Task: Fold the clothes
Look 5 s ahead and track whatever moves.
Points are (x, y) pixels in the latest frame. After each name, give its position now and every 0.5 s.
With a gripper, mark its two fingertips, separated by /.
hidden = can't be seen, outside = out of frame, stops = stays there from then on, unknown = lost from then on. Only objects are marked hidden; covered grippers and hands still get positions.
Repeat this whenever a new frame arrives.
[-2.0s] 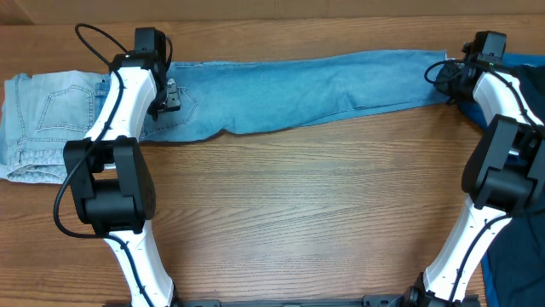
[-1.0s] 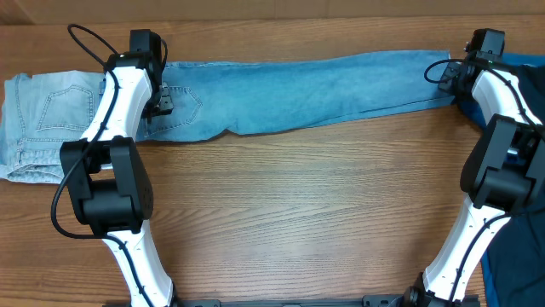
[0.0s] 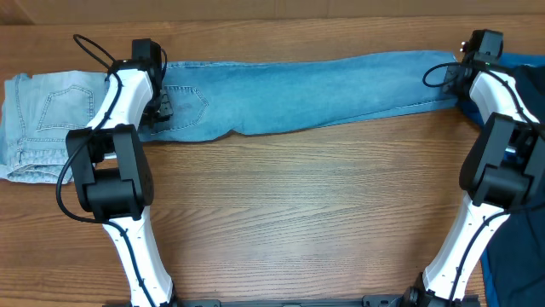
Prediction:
medium blue jeans: (278, 94) (278, 94) (278, 94) (278, 94) (278, 94) (278, 94) (291, 92) (317, 92) (307, 96) (282, 97) (272, 97)
robot's left gripper: (139, 123)/(154, 120) (136, 124)/(153, 120) (139, 90)/(159, 85) (150, 104)/(170, 98) (145, 105)/(170, 99) (144, 107)/(171, 100) (147, 101)/(161, 97) (173, 91)/(178, 90) (173, 79)/(180, 77) (170, 87)/(179, 84) (169, 89)/(180, 86)
robot's right gripper: (464, 85)/(464, 85) (469, 74)/(485, 77) (393, 49)/(412, 49) (404, 64)/(428, 64) (448, 63)/(477, 70) (440, 72)/(459, 77) (431, 79)/(431, 79) (485, 65)/(485, 65) (454, 48)/(455, 48) (336, 53)/(336, 53) (313, 81)/(313, 81)

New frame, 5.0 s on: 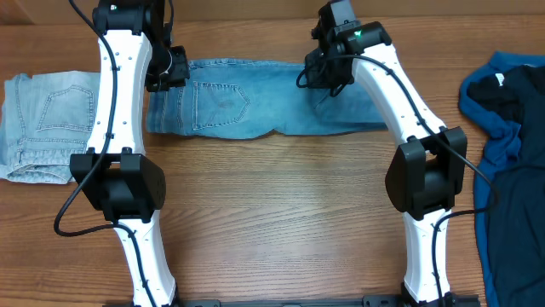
robot's left gripper: (169, 89)/(180, 86) (171, 88)/(185, 85) (177, 89)/(193, 84) (169, 89)/(195, 82) (115, 92)/(141, 78) (112, 93)/(139, 79) (111, 94)/(140, 79) (110, 96)/(141, 80) (110, 97)/(141, 81) (113, 94)/(144, 79) (141, 86)/(173, 74)
robot's right gripper: (313, 81)/(313, 81) (288, 85)/(307, 86) (271, 96)/(289, 93) (261, 103)/(288, 94) (273, 101)/(298, 92) (287, 101)/(293, 99) (266, 86)/(266, 86) (239, 92)/(261, 86) (252, 98)/(265, 95) (237, 94)/(257, 90) (367, 67)/(391, 72)

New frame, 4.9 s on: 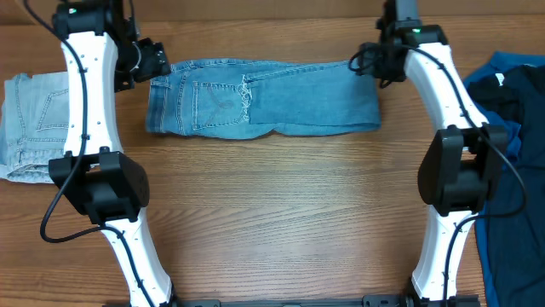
medium blue jeans: (263, 97) (264, 98) (302, 98) (333, 97) (306, 95) (294, 95) (289, 96) stops
robot's left gripper: (136, 86)/(169, 74) (141, 89)/(175, 77) (141, 88)/(174, 76) (142, 84)/(175, 72) (141, 83)/(176, 71) (141, 83)/(176, 71) (141, 84)/(176, 72) (237, 59)/(238, 59) (247, 76)/(248, 76) (244, 83)/(247, 83) (259, 87)/(259, 87)
robot's right gripper: (360, 67)/(383, 72) (361, 96)/(381, 100) (417, 100)/(418, 100) (405, 59)/(405, 59) (302, 65)/(302, 65) (272, 71)/(272, 71) (232, 103)/(243, 98) (303, 66)/(305, 66) (291, 101)/(292, 101) (260, 150)/(260, 150) (302, 120)/(302, 120)

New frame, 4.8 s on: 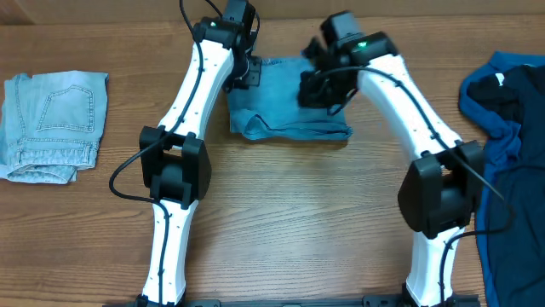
robot's left gripper: (245, 83)/(245, 83) (266, 115)/(266, 115) (257, 140)/(258, 140) (255, 93)/(255, 93) (236, 81)/(236, 81) (215, 71)/(220, 71) (226, 97)/(232, 97) (230, 86)/(234, 86) (242, 140)/(248, 139) (235, 78)/(263, 75) (226, 106)/(260, 101)
robot's right gripper: (298, 106)/(298, 106) (306, 130)/(306, 130) (321, 137)/(322, 137) (331, 140)/(331, 140) (325, 68)/(326, 68) (326, 67)/(331, 67) (326, 64)/(326, 64) (341, 56)/(345, 56) (344, 131)/(349, 131) (350, 108)/(370, 109) (334, 89)/(355, 88)

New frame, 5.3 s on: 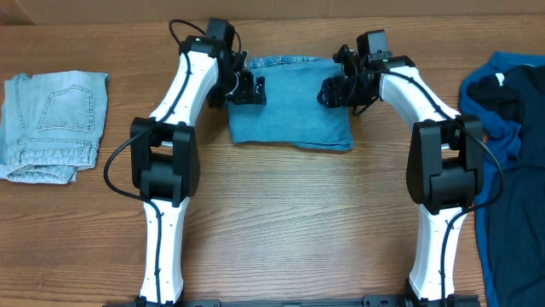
medium blue jeans: (290, 102) (293, 101) (295, 99) (294, 101) (295, 101) (298, 102) (285, 94) (235, 66) (149, 53) (78, 47) (64, 71)
robot's left gripper: (233, 104)/(266, 100) (262, 99)/(268, 98) (267, 87)/(273, 86) (238, 93)/(272, 92) (254, 100)/(285, 95) (268, 100)/(278, 97) (260, 90)/(269, 88) (212, 50)/(220, 47) (144, 44)/(153, 43) (46, 49)/(54, 46) (9, 63)/(16, 57)
robot's right gripper: (318, 100)/(338, 99) (318, 99)/(338, 99) (320, 99)/(338, 99) (320, 99)/(337, 99) (320, 99)/(337, 99) (323, 99)/(337, 99) (391, 66)/(416, 76) (444, 78)/(478, 101) stops

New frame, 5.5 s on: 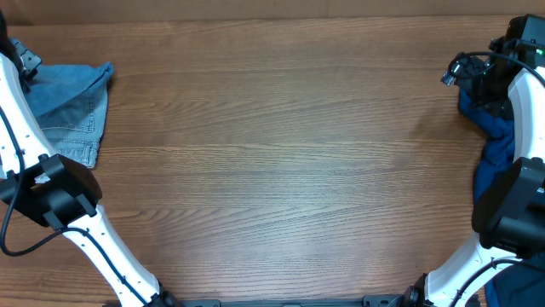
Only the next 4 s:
medium blue jeans: (49, 94) (55, 108) (56, 114) (54, 115) (51, 118) (51, 119) stops
robot's left gripper: (16, 83)/(21, 78) (14, 106)/(19, 101) outside/(30, 100) (3, 114)/(3, 114) (23, 166)/(23, 166) (2, 165)/(2, 165) (21, 132)/(21, 132) (31, 171)/(31, 171) (17, 132)/(17, 132)

